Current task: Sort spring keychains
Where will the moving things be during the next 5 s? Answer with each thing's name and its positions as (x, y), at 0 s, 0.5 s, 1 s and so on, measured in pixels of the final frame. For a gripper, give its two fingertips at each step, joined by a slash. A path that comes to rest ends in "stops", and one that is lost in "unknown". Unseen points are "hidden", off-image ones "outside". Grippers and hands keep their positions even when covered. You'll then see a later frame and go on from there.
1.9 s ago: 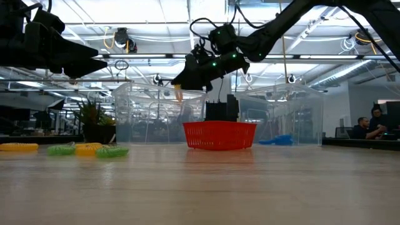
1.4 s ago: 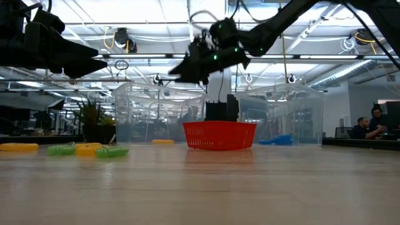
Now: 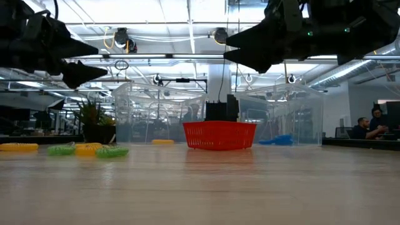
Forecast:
robot's left gripper: (109, 72)/(99, 52) (108, 72)/(99, 48) (92, 80)/(84, 53) outside outside outside outside outside outside outside outside
robot's right gripper: (223, 47)/(223, 60) (223, 48)/(223, 60) (223, 49)/(223, 60) (223, 49)/(223, 59) (225, 52)/(224, 65) (228, 41)/(225, 54) stops

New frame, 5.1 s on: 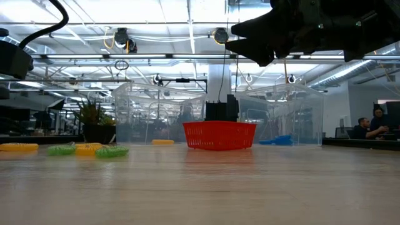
green spring keychain: hidden (5, 153) (47, 139) (119, 73) (166, 4) hidden hidden hidden hidden hidden (239, 9)
robot's left gripper: outside outside (46, 136)/(46, 136) (137, 47)/(137, 46) outside outside outside outside outside (199, 10)/outside (179, 34)/outside
robot's right gripper: (228, 37)/(224, 50) (227, 35)/(224, 49) (228, 15)/(225, 34) outside/(234, 13) outside/(227, 6) outside outside outside outside outside (238, 11)/(238, 11)

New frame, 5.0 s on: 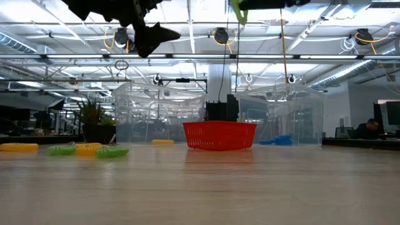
green spring keychain: (239, 9) (236, 50) hidden hidden hidden hidden hidden hidden hidden hidden hidden
green spring keychain: (61, 150) (61, 150) (61, 150) (61, 150) (61, 150) (61, 150) (61, 150) (61, 150) (62, 151) (74, 151) (87, 149)
orange spring keychain: (92, 151) (92, 151) (92, 151) (92, 151) (92, 151) (92, 151) (92, 151) (92, 151) (92, 151) (102, 151) (116, 150)
robot's left gripper: (179, 34)/outside (151, 60)/(144, 23) (124, 72)/(111, 36) (112, 78)/(97, 45) (104, 79)/(87, 45) (97, 83)/(82, 51) (86, 91)/(77, 61) (39, 114)/(60, 111) (31, 140)/(56, 142) (50, 148)/(78, 151) (61, 148)/(90, 149)
robot's right gripper: (238, 11)/(238, 11) (233, 52)/(233, 52) (222, 90)/(222, 90) (216, 128)/(216, 128) (218, 130)/(213, 125) (202, 101)/(199, 92) (189, 46)/(191, 50) (187, 13)/(185, 23) (192, 9)/(188, 20) (195, 3)/(189, 15) (195, 2)/(189, 14)

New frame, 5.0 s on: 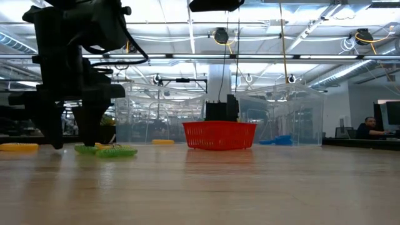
green spring keychain: (87, 149) (72, 150) (80, 138) (88, 126) (95, 103) (156, 17) (179, 31) (200, 51) (216, 85) (221, 108) hidden
robot's left gripper: (61, 148)/(90, 149) (56, 152)/(69, 153) (65, 151)/(65, 151) (72, 143)/(72, 143) (93, 98)/(93, 98) (151, 16)/(151, 16) (188, 22)/(188, 22) (193, 43)/(193, 43) (216, 79)/(216, 79) (220, 113)/(220, 113) (217, 115)/(222, 114)
robot's right gripper: (195, 2)/(189, 14) outside/(192, 7) outside outside/(300, 21) (354, 26)/(322, 48) (360, 12)/(327, 32) (347, 34)/(324, 48) (347, 42)/(324, 56) (346, 38)/(324, 52) (346, 34)/(323, 50) (346, 34)/(323, 49)

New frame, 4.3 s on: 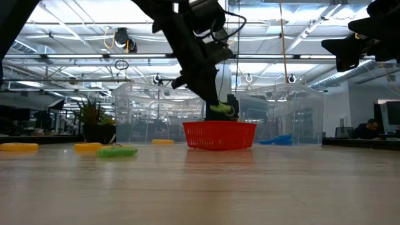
green spring keychain: (117, 152) (117, 152) (117, 152) (117, 152) (117, 152) (117, 152) (115, 152) (113, 147) (117, 132) (121, 117) (135, 101)
robot's left gripper: (218, 103)/(218, 103) (219, 115)/(221, 114) (215, 114)/(226, 113) (185, 107)/(190, 115) (154, 111)/(153, 115) (124, 113)/(134, 114) (117, 144)/(132, 148) (113, 158)/(126, 161) (118, 160)/(119, 160) (128, 117)/(128, 117) (86, 90)/(86, 90)

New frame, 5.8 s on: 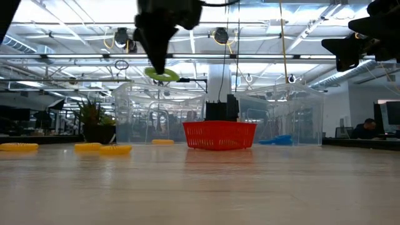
green spring keychain: (162, 74) (198, 94) (211, 109) hidden hidden hidden hidden hidden hidden hidden hidden
robot's left gripper: (159, 74)/(159, 74) (199, 90)/(200, 90) (211, 108)/(211, 108) (209, 108)/(215, 111) (191, 110)/(200, 115) (174, 84)/(184, 90) (112, 85)/(118, 91) (43, 92)/(55, 98) (22, 128)/(46, 133) (20, 153)/(48, 156) (28, 155)/(41, 155)

